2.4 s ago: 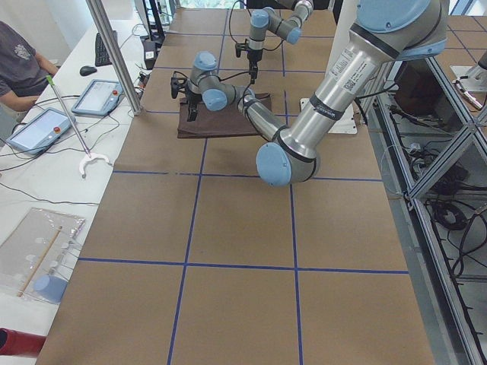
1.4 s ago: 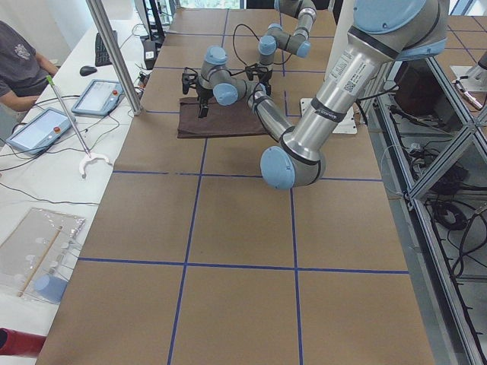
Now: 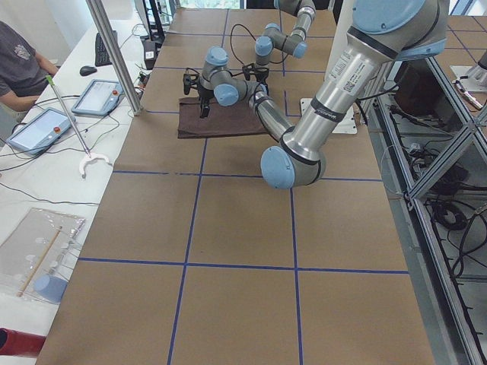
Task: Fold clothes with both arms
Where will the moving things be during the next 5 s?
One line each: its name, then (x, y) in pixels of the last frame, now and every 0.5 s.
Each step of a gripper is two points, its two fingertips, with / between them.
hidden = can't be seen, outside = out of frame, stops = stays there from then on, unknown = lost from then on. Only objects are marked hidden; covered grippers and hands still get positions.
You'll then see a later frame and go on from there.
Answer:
robot's left gripper: (202, 118)/(201, 102) (202, 118)/(202, 102) (203, 117)/(202, 101) (203, 117)/(202, 101) (203, 117)/(202, 102) (203, 118)/(202, 102) (203, 118)/(202, 102) (203, 116)/(202, 100) (203, 115)/(203, 99) (205, 108)/(205, 92) (208, 102)/(209, 85)
robot's right gripper: (263, 96)/(258, 85) (261, 92)/(257, 81) (258, 84)/(254, 72) (242, 85)/(239, 74) (228, 94)/(225, 83) (224, 98)/(222, 87) (221, 96)/(219, 85) (219, 94)/(217, 82) (214, 86)/(212, 74) (209, 81)/(207, 70) (208, 88)/(206, 77)

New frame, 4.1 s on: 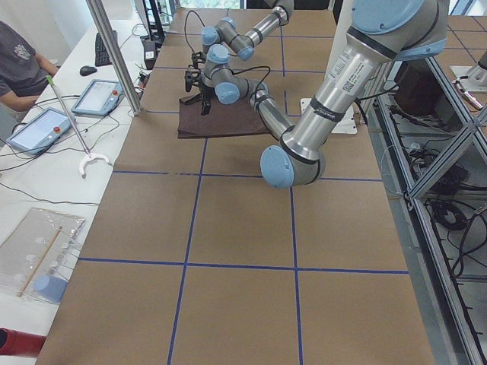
robot's left gripper: (203, 114)/(203, 98) (206, 106)/(207, 90) (208, 102)/(209, 84) (206, 102)/(208, 84) (203, 101)/(205, 83) (202, 101)/(204, 83) (202, 101)/(204, 83) (202, 101)/(204, 83) (221, 110)/(219, 92) (250, 120)/(242, 105) (273, 126)/(263, 113)
robot's right gripper: (213, 84)/(211, 72) (208, 82)/(206, 72) (209, 90)/(207, 79) (210, 96)/(208, 86) (209, 100)/(207, 89) (209, 99)/(207, 89) (205, 91)/(202, 81) (197, 76)/(195, 66) (200, 75)/(198, 67) (223, 76)/(222, 70) (233, 74)/(233, 69)

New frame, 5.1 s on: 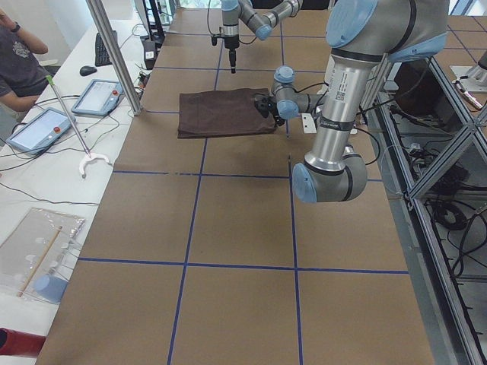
robot's left gripper: (275, 126)/(265, 114) (282, 129)/(271, 119) (280, 133)/(270, 122) (277, 132)/(271, 125) (275, 128)/(274, 128) (275, 125)/(275, 125) stops
robot's right gripper: (234, 74)/(234, 69) (234, 75)/(234, 70) (235, 76)/(235, 70) (235, 76)/(235, 71) (235, 76)/(235, 71) (240, 79)/(244, 74) (252, 92)/(259, 86) (260, 97)/(268, 90) stops

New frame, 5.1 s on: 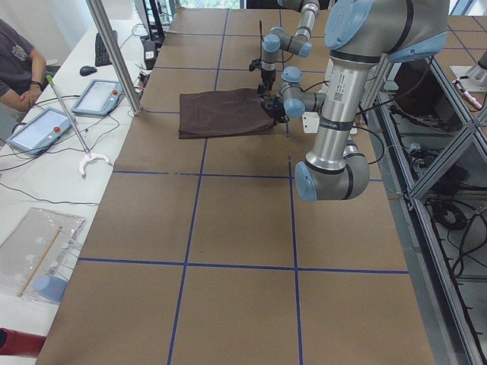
dark brown cloth: (226, 113) (227, 113) (227, 113) (228, 113) (231, 112) (234, 111) (238, 111) (243, 111) (241, 111) (235, 112) (230, 112)
robot's left gripper: (275, 124)/(275, 123) (275, 123)/(274, 123) (274, 123)/(274, 123) (274, 123)/(273, 123) (274, 123)/(273, 122) (275, 118)/(275, 118) (288, 110)/(287, 110) (295, 105)/(294, 105) (270, 106)/(270, 106) (242, 112)/(241, 112) (204, 116)/(203, 114)
robot's right gripper: (262, 99)/(269, 91) (263, 99)/(269, 93) (263, 100)/(269, 94) (264, 98)/(266, 96) (264, 98)/(264, 97) (266, 95)/(266, 95) (280, 91)/(280, 90) (279, 89)/(279, 89) (254, 87)/(254, 87) (229, 90)/(230, 90) (203, 90)/(205, 90)

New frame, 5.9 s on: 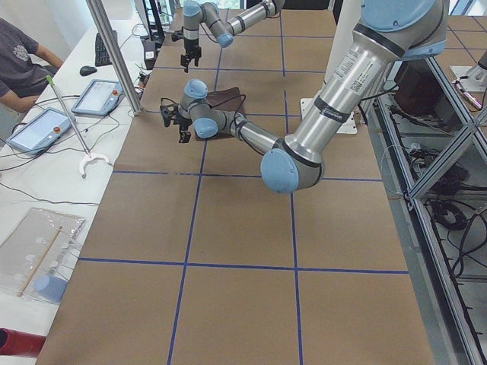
robot's left gripper: (181, 142)/(176, 125) (181, 179)/(183, 159) (184, 232)/(195, 210) (199, 249)/(210, 225) (220, 270)/(228, 245) (204, 268)/(215, 243) (199, 269)/(210, 243) (197, 266)/(209, 241) (198, 265)/(207, 239) (201, 263)/(206, 236) (200, 262)/(206, 235)
robot's right gripper: (187, 73)/(196, 68) (200, 40)/(204, 32) (224, 16)/(224, 10) (233, 9)/(234, 4) (239, 9)/(239, 4) (240, 8)/(241, 3) (242, 6)/(243, 1) stops

